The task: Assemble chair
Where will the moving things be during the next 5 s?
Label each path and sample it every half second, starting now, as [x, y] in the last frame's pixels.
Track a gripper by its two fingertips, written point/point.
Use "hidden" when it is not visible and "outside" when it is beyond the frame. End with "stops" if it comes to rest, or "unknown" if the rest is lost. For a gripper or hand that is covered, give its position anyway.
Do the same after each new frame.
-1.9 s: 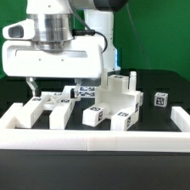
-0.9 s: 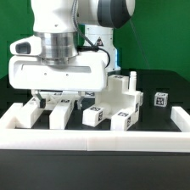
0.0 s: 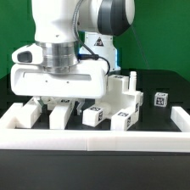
white chair back: [50, 107] [49, 107] [50, 104] [52, 84] [51, 73] [55, 64] [67, 61] [89, 55] [111, 56] [117, 58] [121, 60]
gripper: [46, 113]/[74, 114] [53, 113]/[66, 114] [54, 112]/[66, 112] [57, 89]/[70, 89] [57, 77]/[70, 76] [56, 67]/[69, 67] [64, 63]/[75, 63] [79, 53]/[91, 53] [113, 58]/[126, 59] [120, 58]/[133, 59] [123, 60]/[136, 60]

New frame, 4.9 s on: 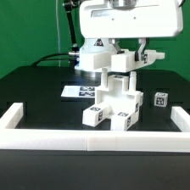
white chair back: [121, 59] [120, 62] [120, 63] [120, 61] [120, 63] [119, 64] [121, 62] [122, 61] [122, 62] stops
gripper: [123, 60]/[136, 60] [121, 63]/[135, 63] [122, 64]/[135, 64] [123, 61]/[136, 61] [122, 63]/[136, 63] [122, 66]/[136, 66] [123, 64]/[136, 64] [125, 63]/[138, 63] [125, 63]/[138, 64] stops

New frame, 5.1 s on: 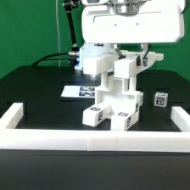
white chair back: [122, 63] [122, 63] [121, 65] [121, 66] [121, 66] [119, 70] [118, 77] [121, 81] stops
white chair seat with legs: [114, 103] [114, 103] [114, 103] [114, 102] [114, 102] [113, 102] [112, 100] [114, 97] [117, 96] stops
gripper: [125, 64]/[138, 64] [125, 64]/[138, 64] [124, 67]/[137, 67] [124, 68]/[136, 68] [124, 68]/[136, 68] [122, 73]/[134, 74] [121, 74]/[134, 75] [114, 74]/[141, 76] [114, 74]/[142, 76] [117, 56]/[145, 55] [115, 60]/[142, 61]

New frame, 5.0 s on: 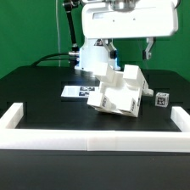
white chair seat with legs: [117, 96] [117, 96] [117, 96] [117, 97] [116, 98] [116, 100] stops
gripper: [115, 60]/[142, 61] [112, 64]/[139, 64] [107, 63]/[134, 64] [104, 68]/[131, 69] [102, 74]/[129, 76] [101, 76]/[129, 78] [105, 66]/[133, 67] [132, 54]/[159, 54] [135, 55]/[162, 56] [157, 54]/[183, 55] [162, 56]/[188, 58]

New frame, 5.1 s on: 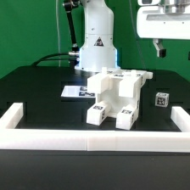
white chair back: [119, 79] [119, 79] [119, 79] [119, 79] [119, 79] [119, 79] [120, 79] [117, 79] [114, 80] [113, 80] [112, 80]
white chair seat with legs: [115, 101] [115, 101] [115, 101] [116, 101] [116, 101] [116, 101] [120, 100] [122, 100] [120, 101] [119, 101] [118, 101]
gripper: [166, 57]/outside [170, 63]/outside [170, 70]/outside [163, 75]/[187, 80] [160, 76]/[184, 80] [153, 77]/[178, 81] [145, 77]/[169, 82] [141, 77]/[166, 81] [139, 77]/[164, 81] [137, 78]/[162, 82] [147, 74]/[173, 77]

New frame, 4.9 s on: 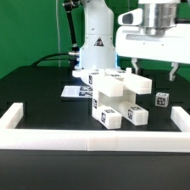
gripper: [142, 76]/[168, 80] [156, 72]/[183, 75] [161, 79]/[187, 82] [160, 84]/[186, 87] [148, 90]/[173, 92] [153, 90]/[178, 93] [153, 90]/[177, 93] [151, 92]/[175, 95] [153, 96]/[177, 100] [159, 97]/[174, 100] [161, 98]/[171, 99]

